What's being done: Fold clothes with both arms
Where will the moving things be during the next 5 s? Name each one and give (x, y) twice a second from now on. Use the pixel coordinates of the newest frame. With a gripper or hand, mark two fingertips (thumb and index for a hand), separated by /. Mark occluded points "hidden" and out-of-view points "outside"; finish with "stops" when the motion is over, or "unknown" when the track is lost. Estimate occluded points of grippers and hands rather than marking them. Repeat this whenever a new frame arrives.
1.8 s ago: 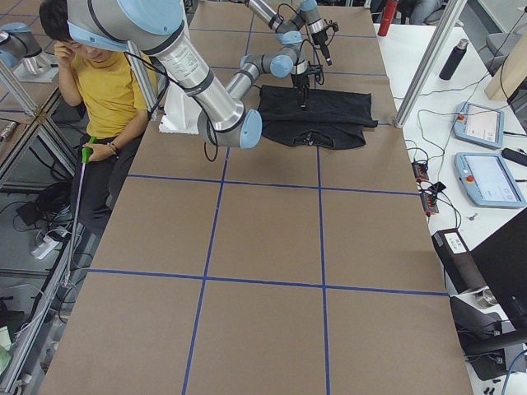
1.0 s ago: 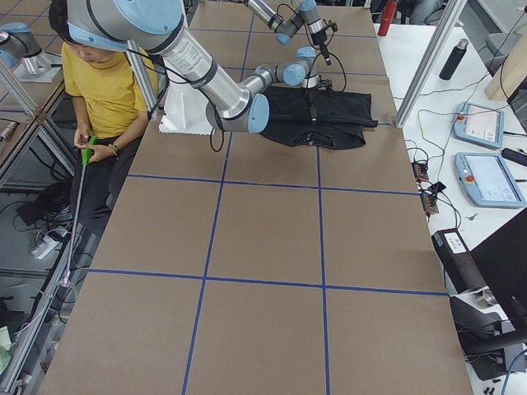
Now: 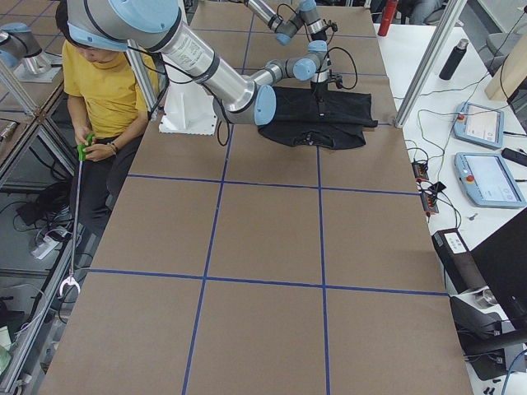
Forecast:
hand on the left: (90, 137)/(84, 146) (88, 159)/(80, 164) (85, 180)/(77, 181) (82, 182)/(74, 183) (79, 179)/(71, 180) (77, 177)/(69, 178) (75, 176)/(67, 176) (75, 171)/(66, 172) (77, 164)/(68, 165) (80, 155)/(71, 157) (83, 147)/(74, 149)
hand on the right: (83, 149)/(86, 157) (87, 152)/(87, 159) (91, 155)/(89, 162) stops
robot's right gripper: (319, 112)/(321, 120) (319, 113)/(321, 121) (320, 118)/(323, 126) (320, 129)/(323, 137) (311, 146)/(315, 155) (305, 141)/(309, 150) (295, 121)/(288, 132) (273, 117)/(260, 127) (266, 120)/(251, 129) stops

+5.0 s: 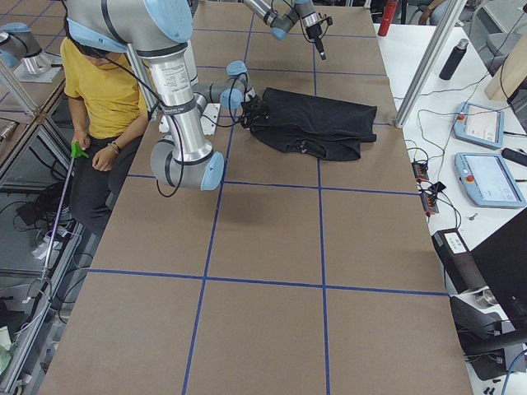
hand on the right: (95, 157)/(93, 165) (95, 157)/(92, 165) (90, 156)/(88, 164) (85, 154)/(83, 163) (81, 154)/(78, 164) (81, 165)/(78, 178) (81, 175)/(77, 192) (82, 169)/(80, 183) (84, 160)/(82, 174) stops
robot's left gripper: (322, 59)/(323, 61) (322, 59)/(323, 61) (322, 58)/(323, 61) (322, 58)/(323, 60) (305, 61)/(309, 59) (271, 74)/(277, 71) (254, 86)/(260, 85) (244, 96)/(249, 97) stops
robot's right gripper: (266, 123)/(252, 132) (264, 126)/(254, 132) (261, 126)/(256, 130) (259, 125)/(258, 125) (255, 127)/(254, 127) (253, 130)/(252, 130) (250, 136)/(250, 136) stops

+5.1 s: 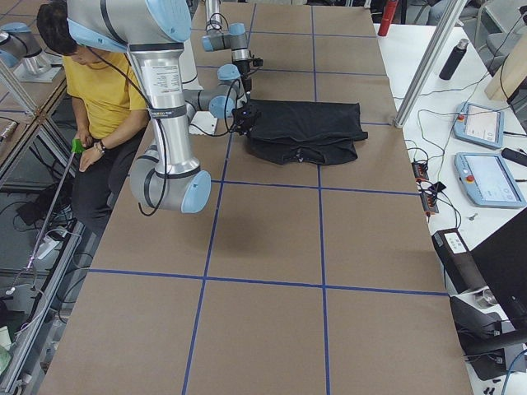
black shirt: (306, 132) (306, 132) (306, 132) (303, 131) (297, 130) (298, 130) (305, 129) (311, 128) (314, 129) (317, 131) (319, 133)
hand on the left: (85, 144)/(77, 146) (85, 142)/(77, 145) (85, 141)/(77, 144) (81, 115)/(74, 115) (73, 67)/(68, 62) (74, 50)/(73, 44) (82, 56)/(85, 50) (91, 62)/(97, 57) (92, 65)/(97, 60) (91, 66)/(95, 61) (91, 68)/(93, 63)
hand on the right: (82, 157)/(80, 170) (77, 155)/(75, 165) (72, 152)/(69, 160) stops
robot's left gripper: (244, 100)/(248, 101) (245, 100)/(249, 101) (247, 101)/(249, 101) (248, 100)/(248, 100) (247, 90)/(248, 90) (245, 79)/(245, 79) (271, 75)/(271, 75) (307, 78)/(307, 78) (326, 81)/(326, 81) (346, 86)/(349, 87) (349, 79)/(358, 80)
robot's right gripper: (248, 136)/(248, 136) (249, 136)/(248, 136) (249, 136)/(248, 136) (248, 136)/(248, 137) (246, 135)/(245, 136) (243, 125)/(242, 126) (275, 123)/(275, 123) (311, 123)/(310, 124) (324, 128)/(324, 129) (352, 133)/(349, 136) (371, 120)/(360, 133)

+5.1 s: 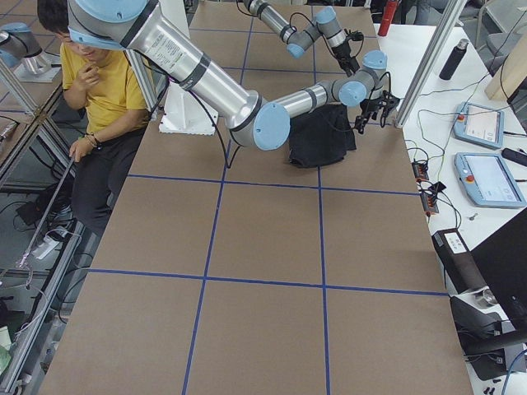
robot's left gripper: (350, 77)/(358, 79) (340, 61)/(342, 66) (327, 22)/(322, 29) outside/(311, 2) outside stops
robot's right gripper: (372, 120)/(360, 133) (367, 142)/(360, 158) (343, 184)/(343, 205) (318, 225)/(321, 252) (308, 232)/(313, 260) (305, 232)/(310, 260) (306, 230)/(312, 258) (308, 227)/(314, 255) (307, 227)/(313, 255) (305, 228)/(311, 256) (302, 228)/(307, 256)

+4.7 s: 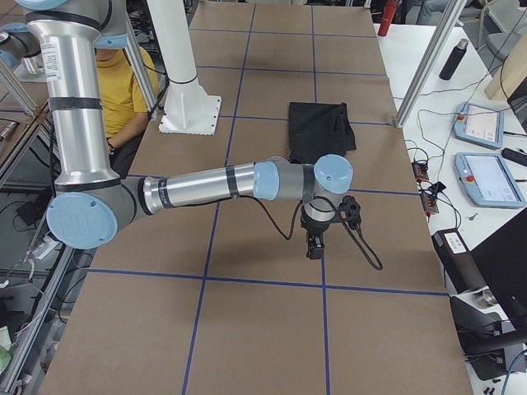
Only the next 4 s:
robot's right gripper: (304, 228)/(310, 255) (300, 229)/(305, 256) (299, 229)/(304, 257) (297, 229)/(302, 256) (297, 228)/(301, 255) (296, 227)/(301, 254) (295, 226)/(300, 253) (294, 223)/(299, 249) (294, 219)/(299, 246)

